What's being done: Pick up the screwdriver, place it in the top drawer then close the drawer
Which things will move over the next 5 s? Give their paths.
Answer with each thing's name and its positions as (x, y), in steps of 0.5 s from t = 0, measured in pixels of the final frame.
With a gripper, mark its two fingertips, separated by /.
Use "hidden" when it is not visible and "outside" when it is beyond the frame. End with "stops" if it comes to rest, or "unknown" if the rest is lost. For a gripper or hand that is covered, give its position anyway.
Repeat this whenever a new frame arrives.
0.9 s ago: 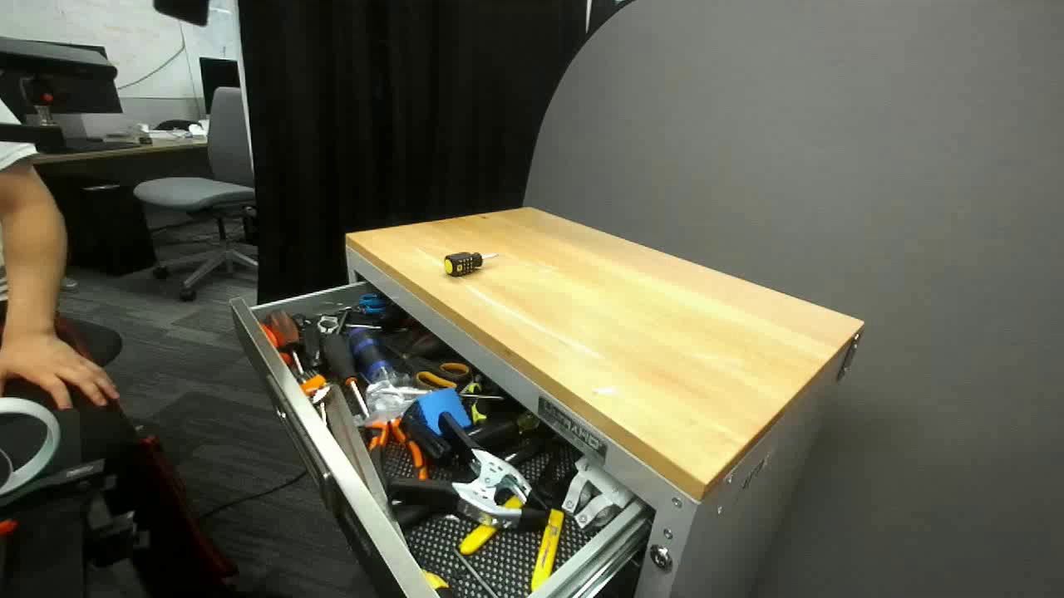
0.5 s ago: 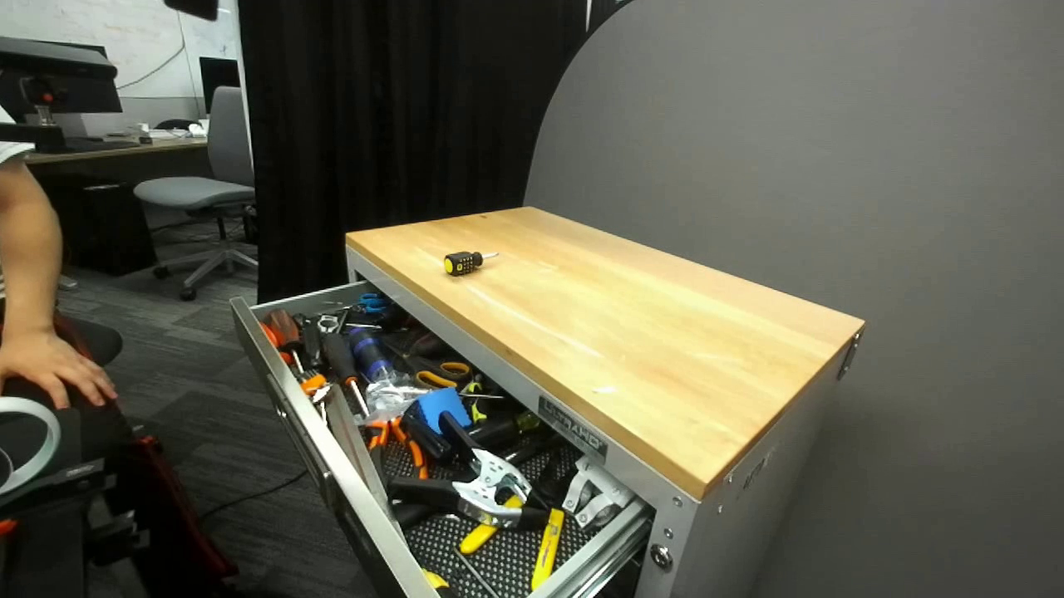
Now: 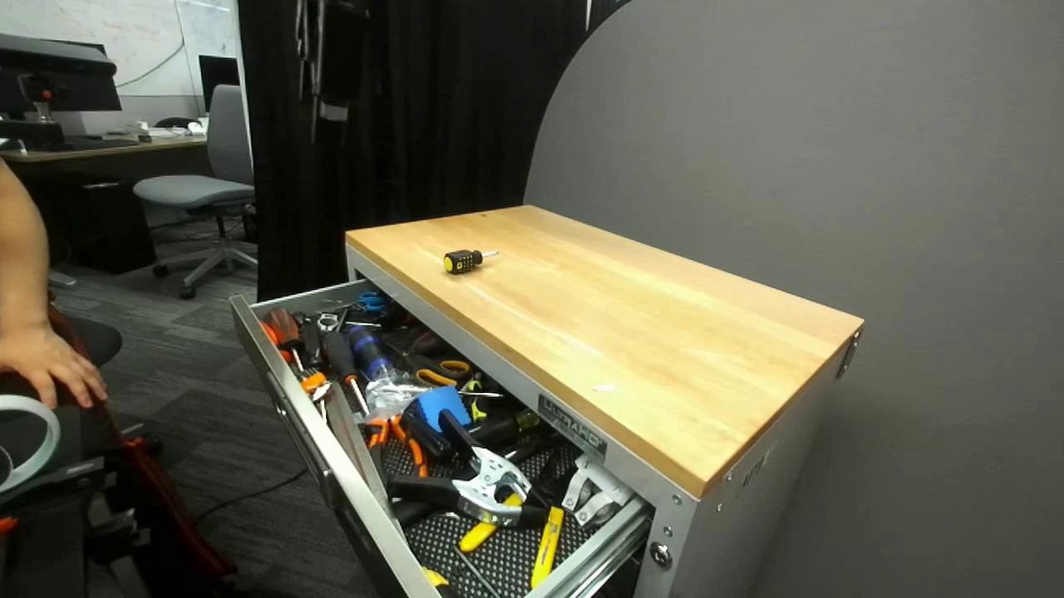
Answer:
stubby black and yellow screwdriver: (467, 262) (467, 262) (467, 262) (467, 262) (455, 266) (422, 295) (386, 358) (367, 392) (370, 391) (402, 375) hidden
metal tool drawer with black front: (429, 452) (429, 452) (429, 452) (429, 452) (429, 452) (429, 452) (429, 452) (429, 452) (432, 451) (457, 445) (486, 437)
gripper: (329, 150)/(315, 113) (392, 225)/(372, 192) (443, 258)/(421, 229) (484, 267)/(463, 247) (476, 270)/(468, 260) (432, 303)/(427, 293) (389, 348)/(388, 323) (270, 417)/(281, 369) (243, 482)/(257, 449) (318, 422)/(319, 418) (380, 372)/(380, 367)

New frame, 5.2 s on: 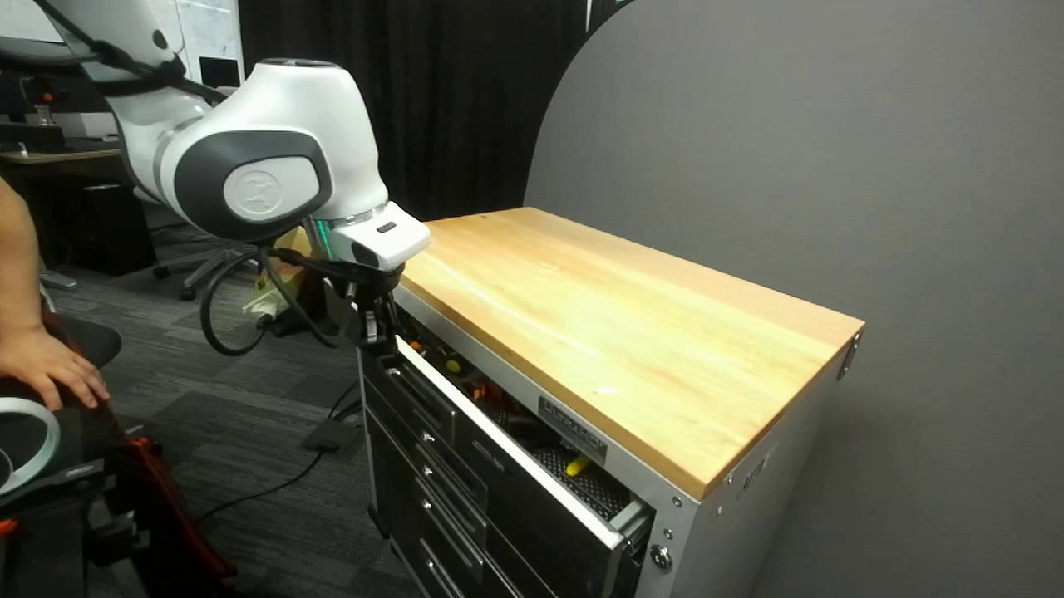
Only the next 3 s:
metal tool drawer with black front: (494, 434) (503, 428) (509, 425) stops
gripper: (392, 366)/(392, 362) (395, 349)/(395, 344) (394, 337)/(393, 333) (392, 342)/(391, 338) (388, 372)/(383, 360) (361, 445)/(351, 404) (295, 455)/(270, 414)

